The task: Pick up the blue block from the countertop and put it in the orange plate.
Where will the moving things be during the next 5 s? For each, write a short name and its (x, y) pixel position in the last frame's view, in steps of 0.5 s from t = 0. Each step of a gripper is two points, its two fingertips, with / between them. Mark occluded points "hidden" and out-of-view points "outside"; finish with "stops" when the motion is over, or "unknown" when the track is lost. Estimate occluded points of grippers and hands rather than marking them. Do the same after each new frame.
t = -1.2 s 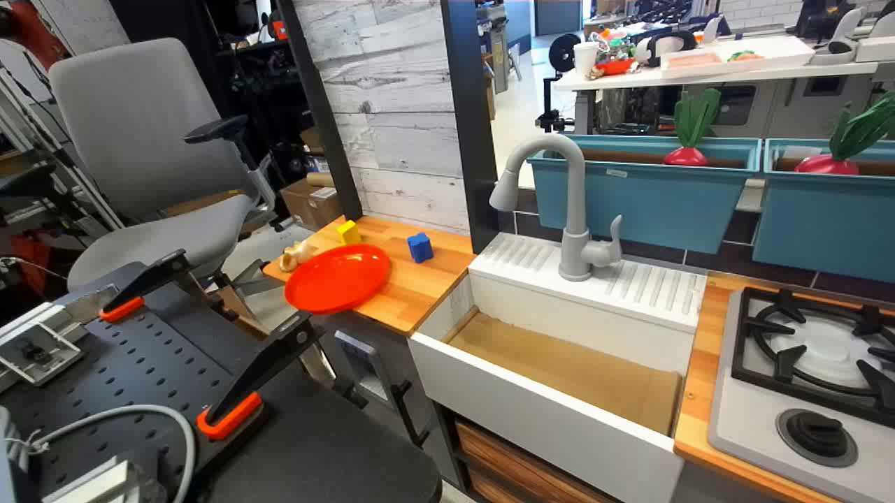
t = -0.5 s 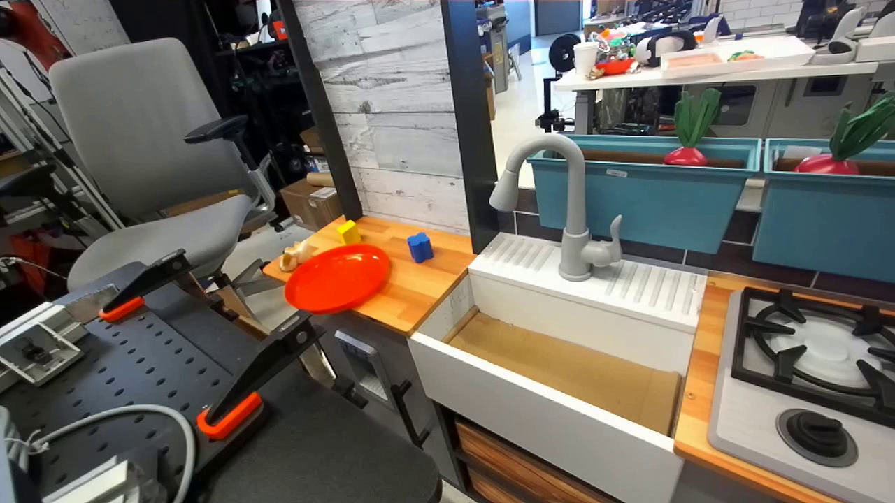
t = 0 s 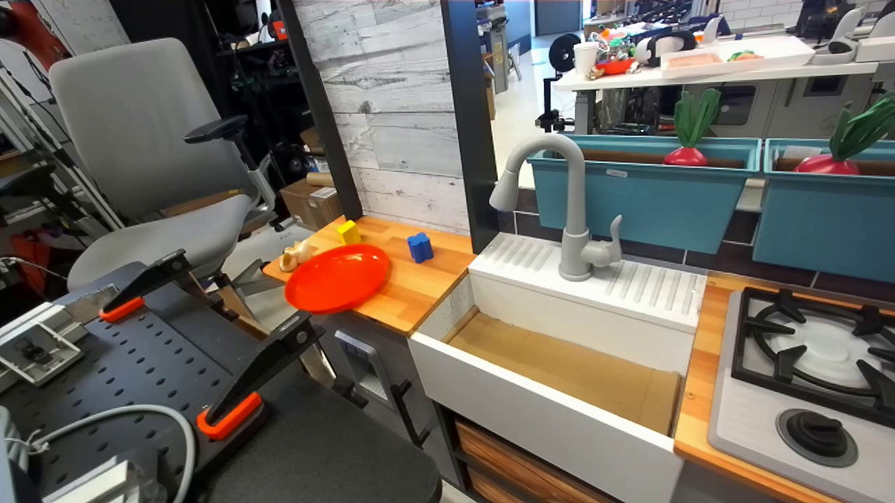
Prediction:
gripper: outside outside outside (264, 57)/(242, 57) (279, 66)/(258, 65) (316, 126)/(294, 117) (369, 206)/(348, 187) (412, 240)/(393, 219) (421, 253)/(402, 232) (426, 256)/(414, 243) (422, 253)/(414, 244)

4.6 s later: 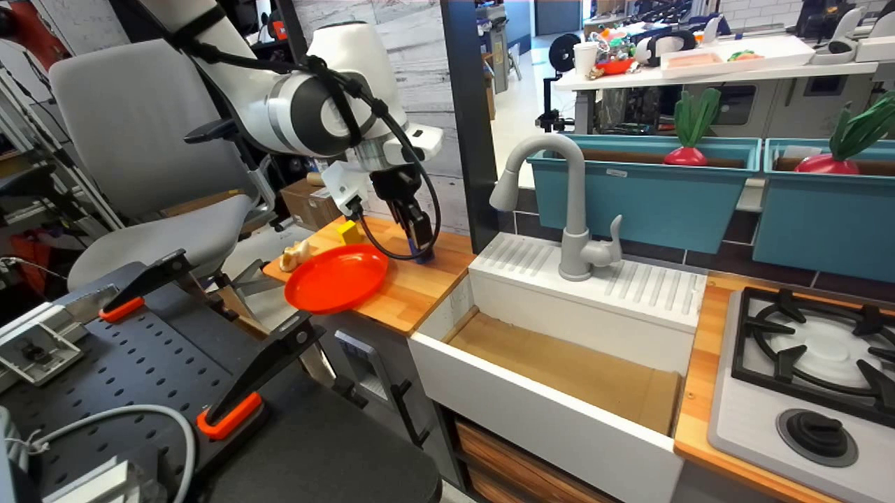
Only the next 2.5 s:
blue block: (421, 249) (414, 245) (375, 224) (351, 253) (347, 264) (348, 270)
gripper: (426, 256)/(416, 245) (418, 250)/(409, 241) (379, 229)/(370, 222) (354, 258)/(344, 251) (350, 275)/(340, 268) (355, 277)/(339, 265)

